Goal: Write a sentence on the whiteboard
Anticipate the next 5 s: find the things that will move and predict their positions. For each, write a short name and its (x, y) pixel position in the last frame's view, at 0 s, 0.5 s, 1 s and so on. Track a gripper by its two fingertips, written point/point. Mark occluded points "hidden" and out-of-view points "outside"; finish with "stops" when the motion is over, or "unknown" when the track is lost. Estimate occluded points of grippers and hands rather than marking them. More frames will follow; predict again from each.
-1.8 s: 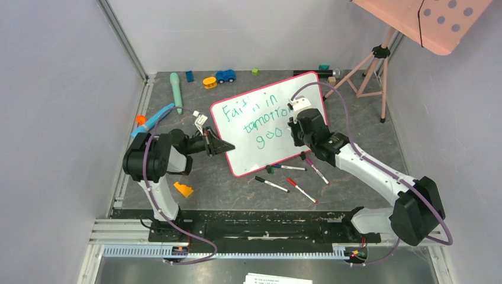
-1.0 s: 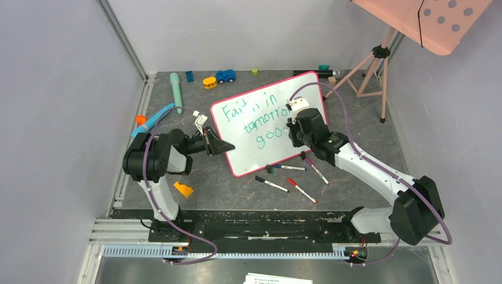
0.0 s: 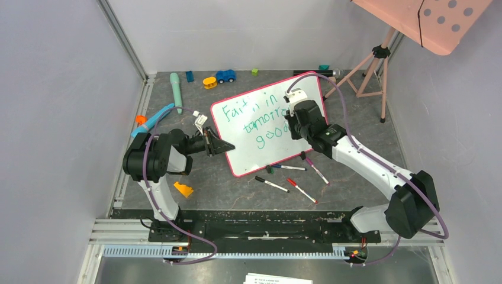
green marker: (293, 124) (296, 129) (297, 132) (299, 131) (300, 131) (303, 130) (305, 127) (303, 123) (302, 122) (301, 120) (300, 114)
robot's left gripper: (235, 146)/(235, 146) (235, 146)/(235, 146) (235, 146)/(235, 146) (235, 146)/(235, 146) (235, 146)/(235, 146) (235, 146)/(235, 147) (234, 143)/(235, 152) (233, 142)/(235, 151) (214, 133)/(222, 143) (202, 130)/(211, 133) (198, 104)/(206, 100)
robot's right gripper: (292, 126)/(293, 126) (294, 131)/(295, 131) (296, 136)/(297, 135) (298, 133)/(299, 133) (299, 136)/(300, 135) (301, 134)/(302, 134) (301, 128)/(302, 127) (299, 122)/(300, 121) (299, 122)/(300, 121) (298, 121)/(299, 121) (297, 111)/(298, 111)

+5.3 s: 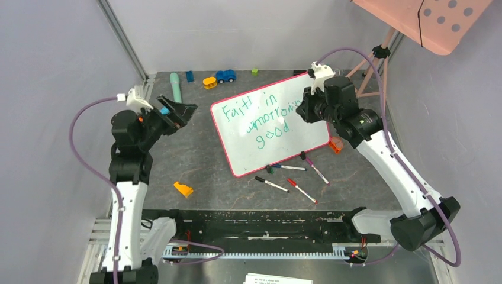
red-framed whiteboard: (272, 123) (272, 123) (272, 123) (272, 123) (272, 123) (272, 123) (272, 123) (272, 120) (272, 111) (272, 106) (272, 107)
green marker: (301, 111) (304, 112) (309, 131) (322, 133) (326, 133) (327, 129) (327, 127) stops
robot's left gripper: (180, 114)/(194, 105) (172, 145)/(191, 135) (210, 156)/(228, 151) (259, 177)/(271, 177) (265, 174)/(274, 173) (268, 169)/(275, 168) (262, 169)/(269, 168) (267, 166)/(267, 166) (262, 152)/(264, 151) (255, 149)/(260, 148) (257, 156)/(266, 155)
robot's right gripper: (299, 109)/(300, 109) (302, 111)/(303, 111) (306, 131)/(307, 131) (319, 134)/(321, 134) (324, 133)/(325, 133) (324, 128)/(325, 128) stops

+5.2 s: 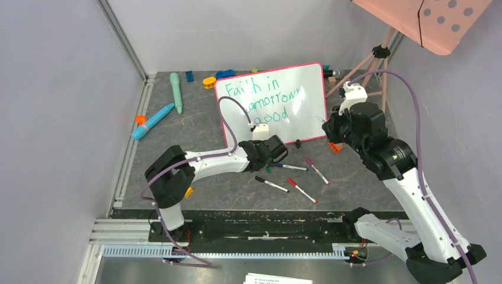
green marker: (327, 124) (329, 126) (330, 128) (331, 130) (330, 132) (329, 134) (308, 143) (294, 142) (288, 140) stops
green marker cap: (268, 169) (268, 172) (268, 174) (268, 176) hidden hidden (260, 140) (266, 133) (268, 130) stops
robot's left gripper: (257, 160)/(267, 159) (260, 165)/(268, 164) (265, 166)/(270, 165) (261, 168)/(270, 166) (264, 171)/(269, 170) (265, 168)/(265, 168) (255, 140)/(255, 140) (262, 129)/(262, 129) (265, 126)/(265, 126) stops
robot's right gripper: (325, 124)/(326, 124) (327, 124)/(328, 124) (329, 126)/(330, 126) (329, 130)/(330, 129) (329, 130)/(330, 129) (327, 135)/(328, 135) (303, 150)/(304, 149) (293, 143)/(294, 143) (288, 141)/(289, 141) stops

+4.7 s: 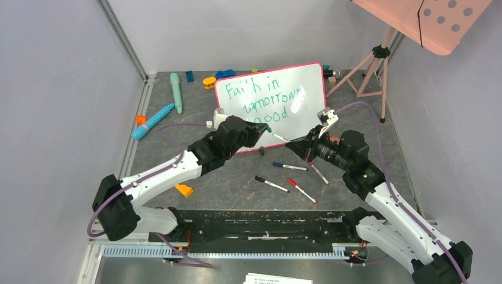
green marker: (286, 141) (286, 140) (285, 139) (282, 136) (281, 131) (281, 126) (284, 131) (291, 162) (288, 167) (286, 168) (284, 169)
green marker cap: (268, 129) (269, 129) (269, 129) (267, 127) (267, 122) (267, 116) hidden (279, 161) (276, 164) stops
robot's left gripper: (265, 125)/(265, 125) (265, 125)/(265, 125) (266, 125)/(266, 125) (264, 124)/(264, 124) (267, 121)/(267, 121) (267, 115)/(267, 115) (271, 132)/(275, 123) (235, 152)/(248, 138) (223, 155)/(243, 151) (209, 159)/(230, 158) (185, 149)/(206, 144)
robot's right gripper: (287, 143)/(287, 143) (286, 142)/(286, 141) (285, 141)/(286, 141) (282, 138)/(282, 138) (279, 131)/(280, 131) (276, 123)/(277, 122) (276, 128)/(277, 127) (289, 163)/(290, 162) (283, 168)/(284, 168) (284, 158)/(300, 156) (326, 145)/(345, 147)

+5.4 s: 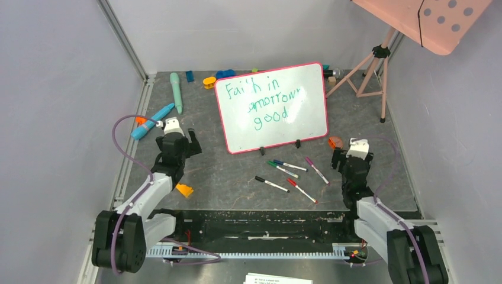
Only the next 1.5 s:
robot's left gripper: (174, 147)/(194, 141) (178, 141)/(199, 139) (178, 137)/(199, 136) (178, 136)/(198, 135)
robot's right gripper: (338, 154)/(358, 157) (334, 148)/(354, 147) (333, 139)/(356, 139) (333, 139)/(356, 138)

